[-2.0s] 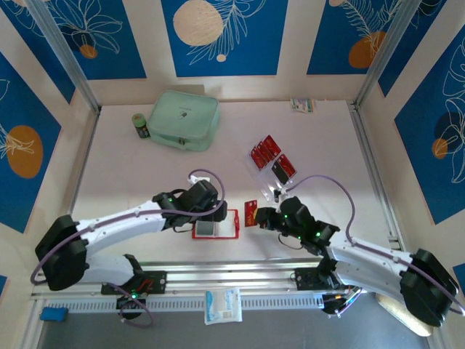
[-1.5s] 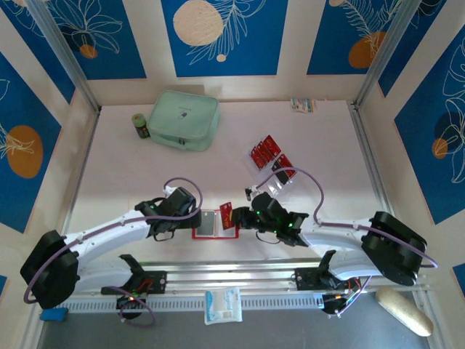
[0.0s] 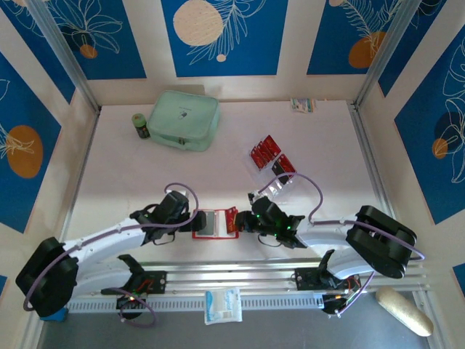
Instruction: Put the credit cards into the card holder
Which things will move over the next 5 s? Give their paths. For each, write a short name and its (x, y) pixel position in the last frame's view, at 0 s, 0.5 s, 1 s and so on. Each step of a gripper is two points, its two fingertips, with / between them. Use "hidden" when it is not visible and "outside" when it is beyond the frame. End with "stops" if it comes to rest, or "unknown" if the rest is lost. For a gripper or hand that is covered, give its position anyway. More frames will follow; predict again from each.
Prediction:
red credit card: (232, 220) (232, 220) (232, 220) (232, 220) (232, 220) (232, 220) (244, 214) (255, 208) (255, 209) (237, 216) (227, 215)
robot's left gripper: (177, 220)/(201, 219) (183, 220)/(205, 217) (195, 213)/(215, 209) (196, 215)/(216, 211) (198, 214)/(218, 210) (204, 210)/(223, 204) (213, 210)/(232, 205) (227, 218)/(246, 214) (217, 205)/(237, 203) (193, 213)/(217, 214) (180, 220)/(205, 222)
robot's right gripper: (237, 217)/(237, 217) (237, 217)/(237, 217) (237, 218)/(238, 218) (237, 218)/(238, 218) (237, 218)/(237, 218) (237, 218)/(237, 218) (260, 193)/(261, 193) (272, 202)/(272, 202) (261, 208)/(261, 208) (241, 214)/(242, 214) (231, 214)/(231, 214)

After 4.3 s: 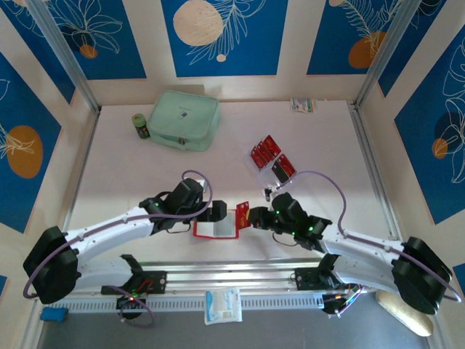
red credit card: (243, 215) (229, 216) (224, 214) (221, 216) (219, 217) (219, 220) (225, 218) (234, 215) (242, 212) (248, 209) (254, 207)
robot's left gripper: (199, 209)/(223, 209) (184, 217)/(209, 220) (176, 224)/(201, 226) (173, 225)/(198, 227) (172, 226)/(197, 226) (172, 226)/(197, 225) (174, 225)/(199, 224) (181, 218)/(207, 219) (183, 217)/(208, 219) (194, 219)/(219, 228) (197, 227)/(220, 241)
robot's right gripper: (249, 213)/(249, 213) (233, 215)/(234, 215) (230, 211)/(230, 212) (226, 213)/(226, 213) (225, 214)/(225, 214) (223, 217)/(224, 217) (233, 219)/(233, 219) (244, 213)/(245, 213) (246, 210)/(247, 210) (259, 207)/(259, 207) (265, 203)/(265, 204)

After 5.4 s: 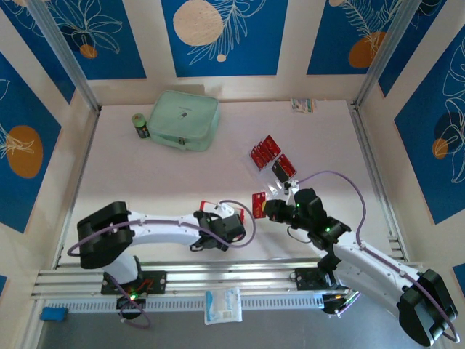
red credit card: (259, 205) (254, 208) (249, 210) (243, 211) (237, 210) (236, 210) (235, 210) (229, 214) (225, 213) stops
robot's left gripper: (201, 221)/(223, 235) (200, 218)/(224, 229) (193, 197)/(220, 201) (193, 181)/(218, 187) (183, 193)/(207, 201) (182, 188)/(208, 194) (185, 214)/(211, 218) (179, 218)/(205, 221) (174, 221)/(200, 224) stops
robot's right gripper: (264, 204)/(265, 204) (263, 203)/(263, 203) (254, 208)/(254, 209) (247, 207)/(248, 207) (242, 208)/(242, 208) (240, 210)/(241, 210) (241, 208)/(241, 209) (235, 211)/(235, 211) (231, 211)/(231, 211) stops

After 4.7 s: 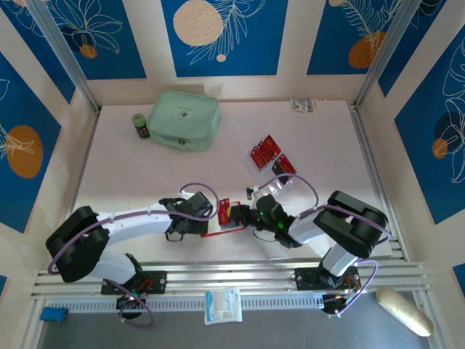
robot's left gripper: (174, 222)/(200, 224) (177, 216)/(203, 218) (184, 214)/(210, 217) (182, 219)/(207, 222) stops
robot's right gripper: (229, 210)/(230, 210) (230, 211)/(230, 211) (230, 211)/(230, 211) (231, 208)/(231, 208) (230, 209)/(230, 209) (230, 211)/(230, 211) (228, 214)/(228, 214) (229, 215)/(229, 215) (228, 216)/(228, 216) (219, 213)/(225, 215) (230, 211)/(231, 211)

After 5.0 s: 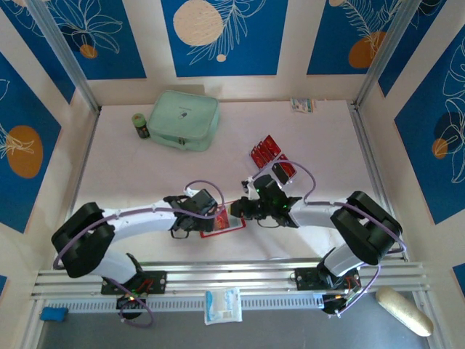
red card holder: (221, 219) (221, 219) (221, 219) (221, 219) (221, 219) (221, 219) (221, 219) (221, 218) (222, 218) (226, 217) (230, 215)
red credit card: (221, 218) (220, 218) (214, 219) (211, 220) (210, 220) (209, 220) (209, 220) (210, 220) (211, 220) (217, 218) (223, 216)
robot's left gripper: (181, 220)/(206, 222) (175, 222)/(201, 223) (176, 222)/(202, 223) (173, 221)/(198, 222) (172, 223)/(198, 223) (172, 223)/(198, 224) (171, 220)/(197, 220) (181, 215)/(206, 213) (193, 217)/(216, 214) (204, 212)/(226, 209) (220, 204)/(241, 202)
robot's right gripper: (230, 211)/(231, 211) (229, 214)/(229, 214) (220, 217)/(220, 217) (217, 216)/(217, 216) (220, 213)/(221, 213) (215, 215)/(215, 215) (213, 209)/(214, 209) (230, 212)/(231, 212) (237, 217)/(237, 217) (238, 214)/(238, 214) (243, 207)/(251, 207)

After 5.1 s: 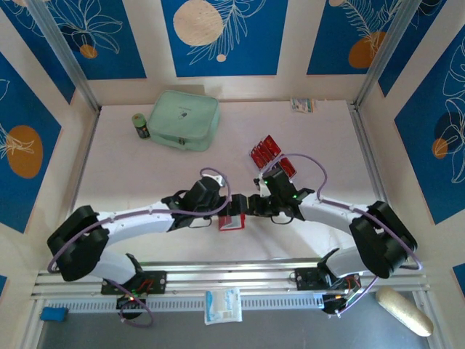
robot's left gripper: (224, 205)/(245, 203) (240, 211)/(261, 209) (237, 203)/(257, 201) (188, 184)/(211, 178) (179, 204)/(204, 200) (192, 205)/(216, 205) (201, 210)/(225, 214) stops
robot's right gripper: (244, 209)/(251, 209) (258, 213)/(266, 214) (257, 213)/(263, 214) (217, 213)/(223, 212) (224, 211)/(229, 211) (234, 218)/(238, 218) (234, 218)/(238, 218) (238, 215)/(242, 215) (247, 206)/(253, 206) (244, 208)/(251, 208) (246, 209)/(247, 209)

